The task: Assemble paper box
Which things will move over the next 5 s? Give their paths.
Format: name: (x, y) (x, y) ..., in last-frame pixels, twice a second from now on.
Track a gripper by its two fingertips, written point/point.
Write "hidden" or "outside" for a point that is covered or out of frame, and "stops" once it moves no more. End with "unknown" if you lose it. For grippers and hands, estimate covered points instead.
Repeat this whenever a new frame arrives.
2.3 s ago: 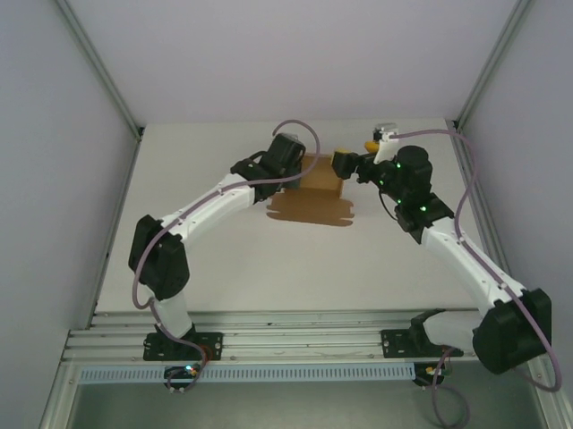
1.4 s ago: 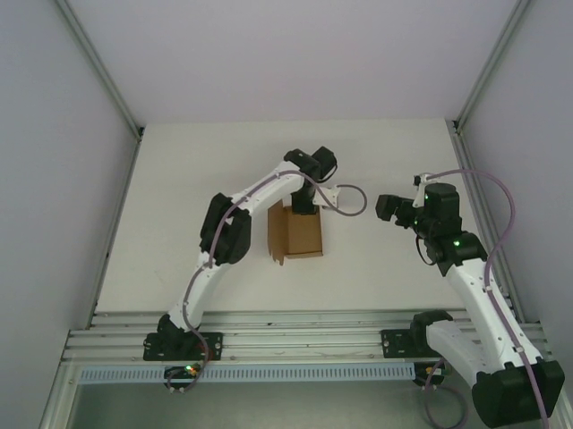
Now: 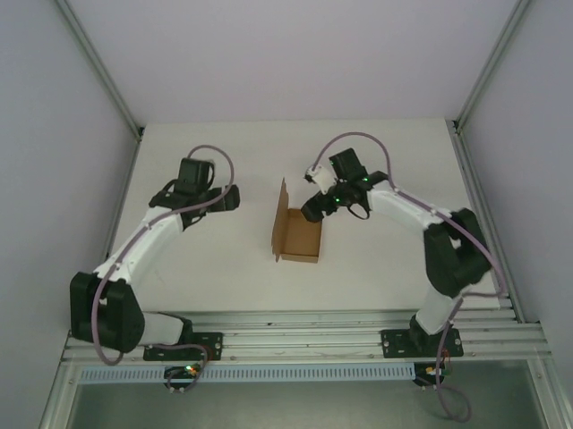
brown cardboard box: (296, 230) (296, 230) (295, 211) (307, 203) (308, 203) (308, 203) (311, 205) (312, 207) stops
robot's left gripper: (200, 196)/(232, 192) (193, 201)/(225, 194) (193, 204)/(225, 196) (195, 202)/(226, 194) (233, 178)/(260, 185) (268, 171)/(284, 188) (282, 181)/(287, 190) (281, 186)/(285, 193) (286, 191)/(288, 196) (289, 194)/(289, 195) (290, 191)/(290, 191)
robot's right gripper: (305, 209)/(321, 193) (296, 214)/(306, 203) (312, 206)/(317, 204) (327, 225)/(334, 225) (331, 197)/(358, 194) (325, 183)/(343, 169) (330, 188)/(340, 181) (335, 193)/(343, 186) (336, 197)/(343, 190) (340, 198)/(346, 192) (346, 195)/(347, 195)

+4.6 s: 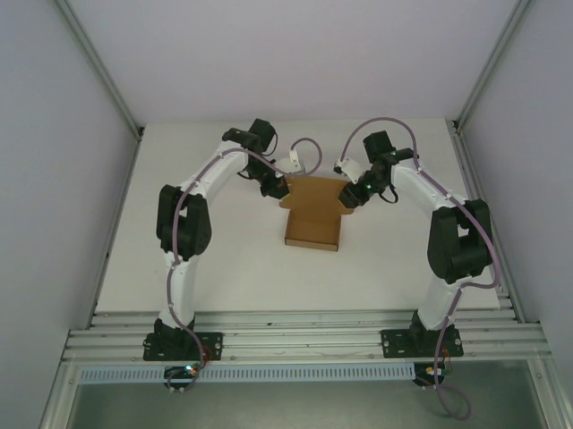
brown cardboard box: (315, 212) (315, 205) (314, 199) (315, 195) (316, 200) (318, 206) (319, 213) (322, 211) (325, 207) stops
robot's left gripper: (289, 194)/(289, 195) (291, 188)/(291, 189) (291, 178)/(292, 178) (296, 174)/(297, 174) (295, 176)/(295, 176) (295, 187)/(296, 187) (297, 199)/(299, 199) (292, 214)/(311, 219) (273, 206)/(304, 213) (244, 173)/(275, 172) (270, 178)/(294, 183)
robot's right gripper: (342, 199)/(347, 194) (348, 191)/(348, 191) (344, 177)/(344, 177) (342, 179)/(344, 180) (341, 176)/(343, 178) (342, 188)/(345, 189) (343, 198)/(347, 199) (344, 214)/(347, 214) (344, 217)/(351, 218) (335, 199)/(363, 201) (351, 182)/(378, 176)

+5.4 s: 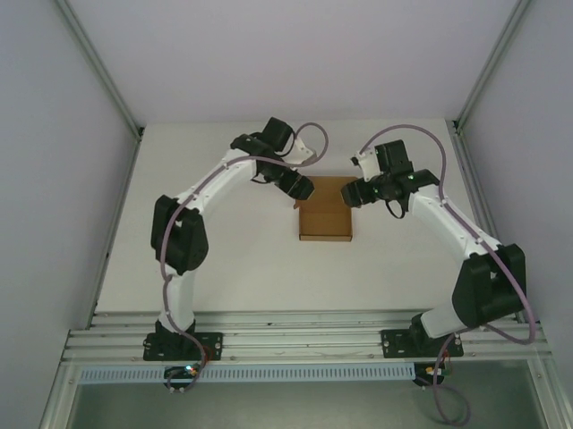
brown cardboard box: (325, 207) (326, 209) (324, 208) (324, 206) (324, 206) (323, 203) (321, 194) (321, 185) (315, 191) (313, 199) (314, 200)
robot's left gripper: (295, 181)/(310, 192) (299, 192)/(302, 195) (299, 191)/(300, 191) (300, 190)/(300, 190) (300, 189)/(301, 190) (300, 188)/(301, 188) (298, 173)/(299, 173) (295, 166)/(296, 166) (292, 178)/(292, 178) (291, 192)/(291, 192) (284, 205)/(306, 208)
robot's right gripper: (347, 191)/(367, 182) (351, 190)/(359, 186) (353, 191)/(359, 188) (355, 191)/(367, 185) (351, 188)/(361, 182) (355, 186)/(356, 185) (352, 177)/(352, 177) (341, 168)/(341, 168) (338, 181)/(338, 181) (335, 198)/(335, 198) (335, 216)/(337, 216)

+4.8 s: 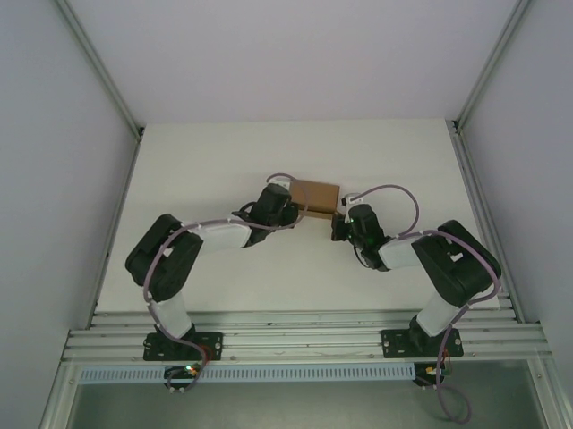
brown cardboard box: (314, 199) (314, 200) (314, 200) (313, 200) (311, 200) (310, 201) (306, 198) (302, 197) (302, 195) (308, 198) (314, 200)
robot's left gripper: (287, 205)/(296, 206) (275, 205)/(305, 211) (258, 193)/(288, 192) (271, 182)/(297, 178) (282, 191)/(304, 187) (288, 193)/(296, 191) (285, 193)/(289, 191) (282, 192)/(285, 190) (281, 192)/(286, 190) (262, 175)/(284, 172) (295, 190)/(309, 221)
robot's right gripper: (336, 215)/(336, 215) (335, 223)/(343, 222) (331, 222)/(359, 215) (333, 184)/(362, 188) (325, 198)/(344, 202) (325, 198)/(340, 202) (326, 197)/(346, 207) (318, 188)/(330, 198) (317, 188)/(323, 193) (321, 179)/(326, 185) (339, 192)/(344, 201)

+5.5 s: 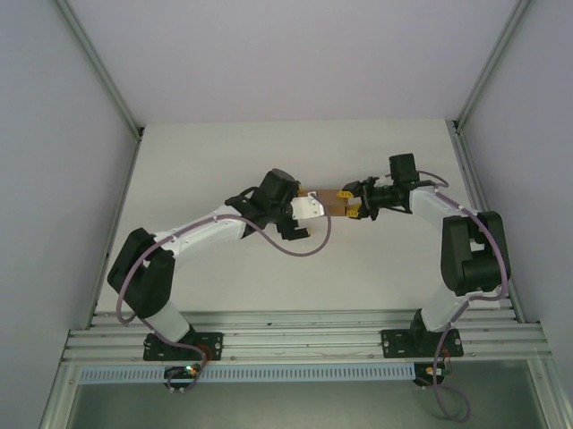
brown cardboard box: (321, 203) (321, 205) (318, 208) (314, 212) (311, 218) (308, 223) (309, 224) stops
robot's left gripper: (303, 193)/(310, 225) (303, 197)/(306, 213) (303, 198)/(305, 212) (293, 218)/(294, 229) (294, 223)/(295, 233) (293, 223)/(295, 233) (296, 221)/(298, 232) (296, 220)/(299, 231) (299, 215)/(304, 231) (297, 200)/(307, 227) (268, 208)/(285, 221)
robot's right gripper: (338, 195)/(341, 206) (338, 198)/(341, 209) (359, 180)/(370, 206) (358, 192)/(378, 191) (333, 203)/(344, 197) (337, 210)/(337, 210) (337, 210)/(337, 210) (337, 211)/(337, 211) (337, 215)/(337, 215) stops

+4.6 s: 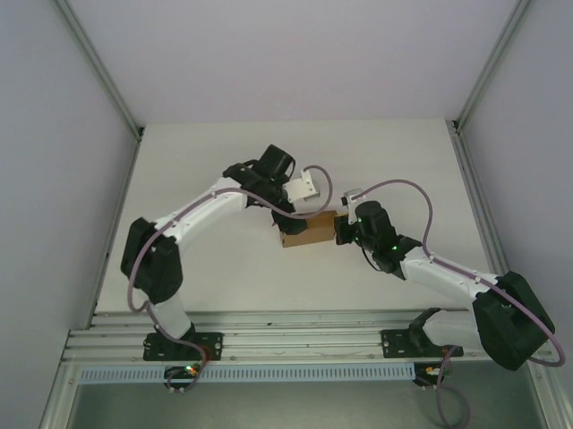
brown cardboard box: (308, 229) (307, 228) (306, 228) (305, 228) (306, 229) (306, 230) (308, 232) (311, 235) (311, 236) stops
robot's left gripper: (293, 195)/(305, 223) (268, 210)/(283, 221) (276, 214)/(281, 217) (278, 216)/(278, 216) (279, 214)/(279, 214) (279, 219)/(279, 219) (282, 223)/(282, 223) (284, 227)/(284, 227) (284, 227)/(284, 227) (283, 228)/(287, 229) (269, 236)/(299, 248)
robot's right gripper: (336, 216)/(336, 216) (334, 217)/(334, 217) (333, 218)/(333, 218) (332, 218)/(332, 218) (332, 219)/(332, 219) (333, 220)/(333, 220) (334, 224)/(334, 224) (324, 233)/(342, 229) (327, 216)/(356, 217) (333, 220)/(357, 225) (333, 220)/(353, 226)

